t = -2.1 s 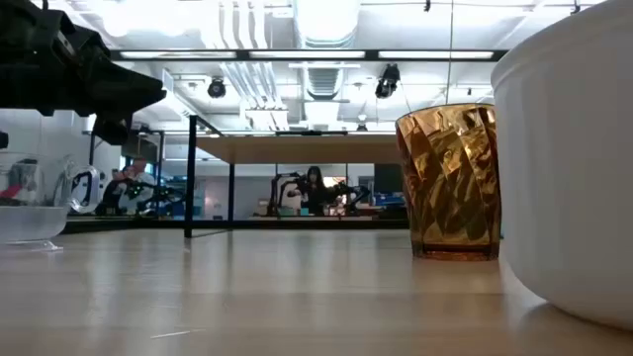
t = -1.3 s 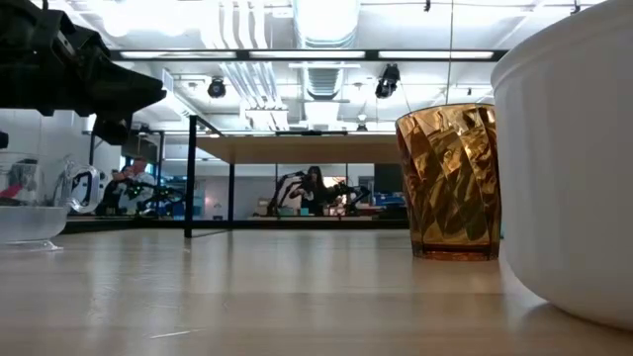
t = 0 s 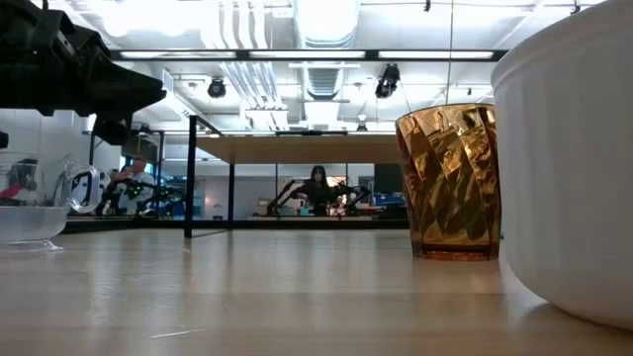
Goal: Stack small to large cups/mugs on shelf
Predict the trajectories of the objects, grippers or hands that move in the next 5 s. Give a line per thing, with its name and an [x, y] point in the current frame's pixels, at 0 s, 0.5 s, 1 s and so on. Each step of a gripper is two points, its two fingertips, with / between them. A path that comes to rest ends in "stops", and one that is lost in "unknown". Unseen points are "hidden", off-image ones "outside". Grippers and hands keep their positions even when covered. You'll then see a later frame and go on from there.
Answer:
clear glass mug: [34, 201] [34, 201] [34, 201] [34, 201] [34, 201] [35, 201] [37, 201] [70, 174] [182, 78] [230, 66] [235, 82]
robot's left gripper: [162, 102]/[159, 95] [162, 101]/[159, 95] [135, 79]/[131, 71] [88, 61]/[81, 51] [56, 120]/[48, 112] [61, 155]/[53, 149] [62, 162]/[53, 156] [66, 164]/[65, 163] [189, 52]/[189, 52] [239, 54]/[239, 54] [246, 70]/[246, 70]
robot's right gripper: [499, 99]/[498, 101] [496, 73]/[495, 77] [499, 11]/[498, 15] [478, 61]/[478, 64] [470, 103]/[471, 105] [467, 121]/[468, 124] stops

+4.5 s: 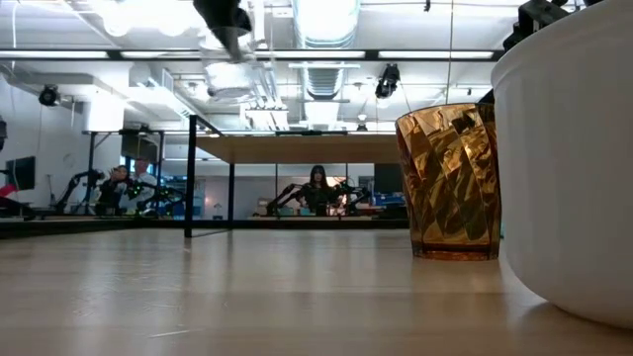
clear glass mug: [229, 65] [235, 81] [241, 97] [246, 113] stops
robot's left gripper: [234, 55]/[234, 55] [246, 68]/[246, 68] [247, 89]/[247, 89] [252, 106]/[252, 106] [252, 110]/[252, 110] [254, 109]/[252, 108] [247, 76]/[245, 74] [229, 18]/[227, 14] [217, 3]/outside [209, 8]/outside outside
robot's right gripper: [465, 118]/[466, 120] [466, 119]/[466, 121] [466, 119]/[466, 121] [466, 119]/[466, 122] [466, 119]/[466, 121] [466, 119]/[466, 121] [465, 118]/[466, 121] [454, 78]/[454, 81] outside outside outside

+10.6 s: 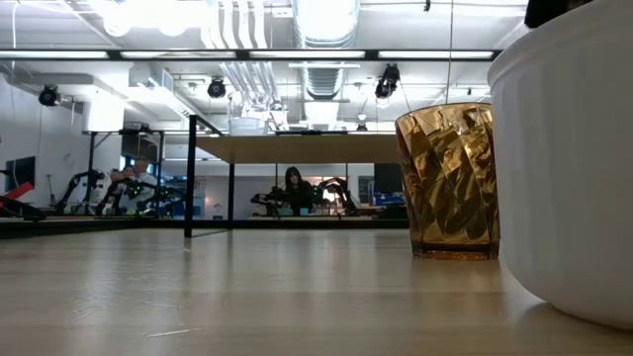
large white mug: [575, 164] [575, 164] [575, 164] [575, 164] [566, 164] [541, 165] [529, 166] [521, 167] [516, 167] [487, 158] [416, 101]
robot's right gripper: outside outside outside outside outside outside outside outside outside outside [535, 51]/[528, 69]

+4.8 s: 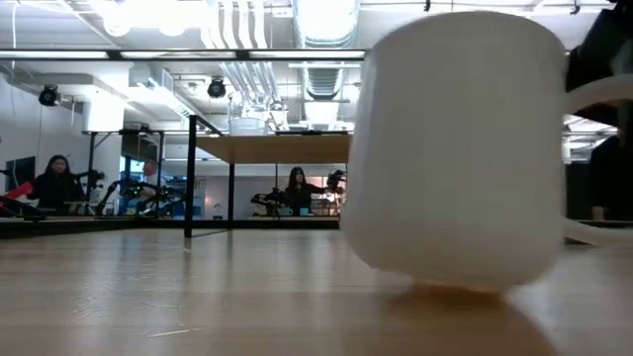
large white mug: [465, 151] [343, 26] [348, 0] [343, 16] [338, 32] [334, 48] [334, 65] [334, 83] [334, 94] [332, 98] [335, 102]
robot's left gripper: outside outside outside outside outside outside [317, 7]/[319, 4] [315, 21]/[316, 18] [323, 50]/[325, 47] [322, 51]/[324, 48] [318, 64]/[319, 61]
robot's right gripper: outside outside outside outside [359, 18]/[361, 21] [362, 54]/[364, 57] [354, 81]/[356, 83] [352, 95]/[354, 97] [364, 92]/[364, 94] [365, 101]/[365, 102] [365, 99]/[365, 101]

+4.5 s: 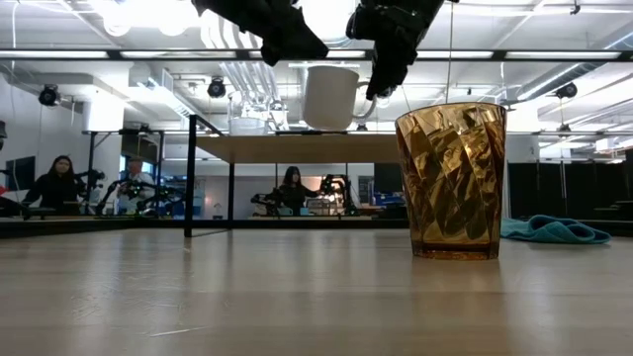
large white mug: [332, 98] [335, 102] [338, 106] [333, 107] [325, 109] [331, 106] [331, 106] [329, 107] [326, 109] stops
robot's left gripper: [322, 51]/[324, 48] [318, 64]/[319, 61] [319, 78]/[320, 76] [320, 81]/[321, 78] [320, 80]/[322, 78] [320, 81]/[321, 78] [320, 80]/[321, 77] [321, 75]/[323, 72] stops
robot's right gripper: [365, 101]/[365, 102] [365, 99]/[365, 101] [369, 100]/[369, 102] [365, 101]/[365, 102] [357, 109]/[357, 110] [360, 98]/[360, 100] [360, 99]/[360, 101] [358, 99]/[358, 101] [359, 102]/[359, 104] [353, 110]/[353, 112] [354, 111]/[354, 115]

